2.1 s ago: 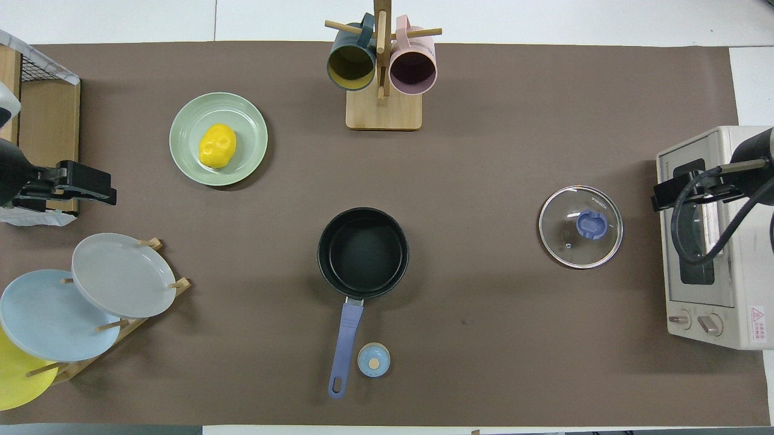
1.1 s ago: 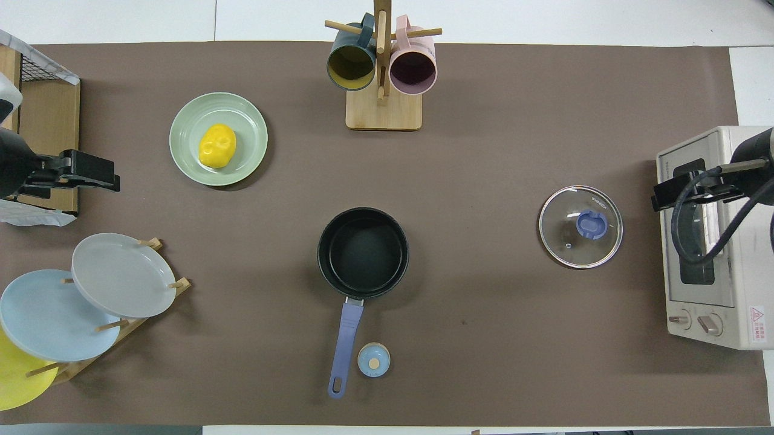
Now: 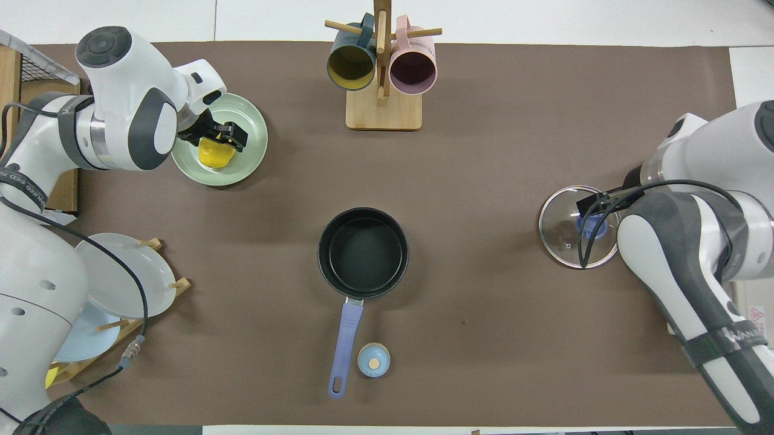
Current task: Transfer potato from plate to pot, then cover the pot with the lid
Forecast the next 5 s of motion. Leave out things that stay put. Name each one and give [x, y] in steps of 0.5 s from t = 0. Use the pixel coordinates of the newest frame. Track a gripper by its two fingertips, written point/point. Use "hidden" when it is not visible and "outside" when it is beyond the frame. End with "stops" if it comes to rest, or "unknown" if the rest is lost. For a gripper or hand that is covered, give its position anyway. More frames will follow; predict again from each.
yellow potato: [216, 145] [215, 144] [255, 173] [327, 228] [357, 253] [370, 265] [370, 266] [370, 266] [370, 266] [370, 266] hidden
glass lid with blue knob: [580, 226] [580, 226] [580, 226] [580, 226] [580, 226] [578, 226] [598, 214] [584, 215] [497, 229] [390, 244] [372, 249]
robot's left gripper: [239, 145]/[199, 141] [232, 147]/[203, 144] [256, 153]/[221, 159] [359, 233]/[326, 238] [380, 251]/[349, 256] [385, 257]/[356, 262] [389, 261]/[356, 265] [350, 219]/[300, 229] [180, 186]/[121, 195] [119, 201]/[56, 206] [95, 200]/[26, 205]
robot's right gripper: [630, 199]/[583, 210] [610, 207]/[568, 219] [606, 209]/[565, 221] [606, 215]/[566, 226] [599, 217]/[572, 225] [597, 215]/[569, 225] [629, 190]/[595, 205] [614, 194]/[577, 210] [533, 202]/[495, 216] [403, 233]/[366, 243] [372, 249]/[338, 258]

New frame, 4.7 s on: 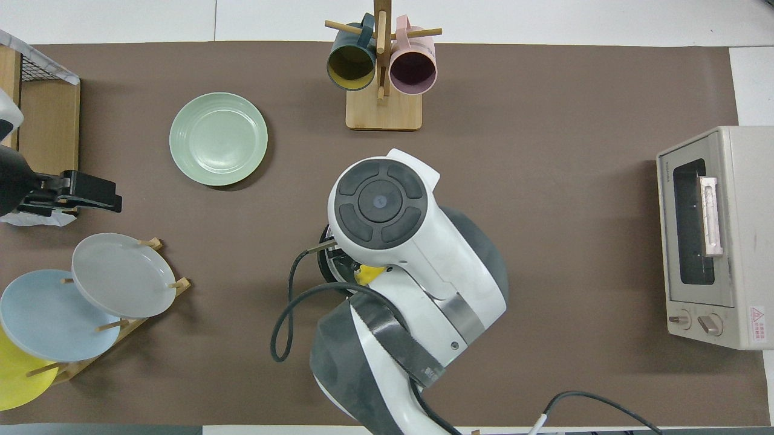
glass lid with blue knob: [377, 248] [368, 250] [363, 251] stops
robot's right gripper: [381, 245]/[346, 255] [375, 246]/[342, 255] [375, 243]/[343, 252] [379, 244]/[347, 253] [380, 243]/[349, 252] [383, 241]/[351, 249] [382, 241]/[350, 248] [381, 246]/[349, 253] [380, 246]/[348, 254] [394, 239]/[347, 249] [437, 198]/[381, 203]

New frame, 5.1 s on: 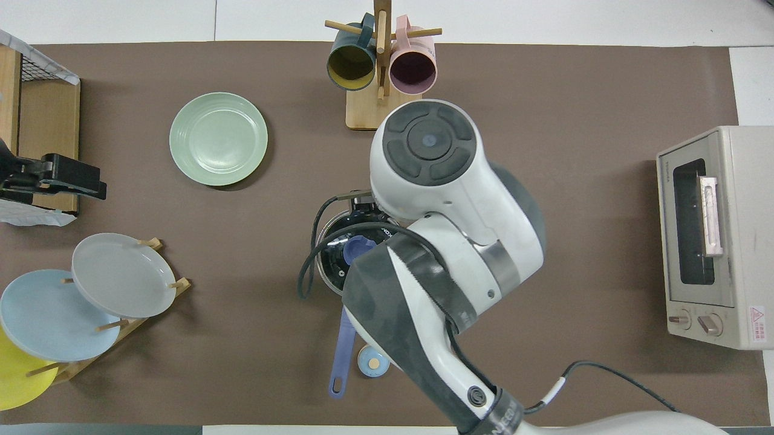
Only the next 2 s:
robot's right gripper: [450, 193]/[393, 197] [616, 168]/[549, 168] [704, 190]/[630, 196] [721, 205]/[648, 210] [733, 196]/[661, 199]

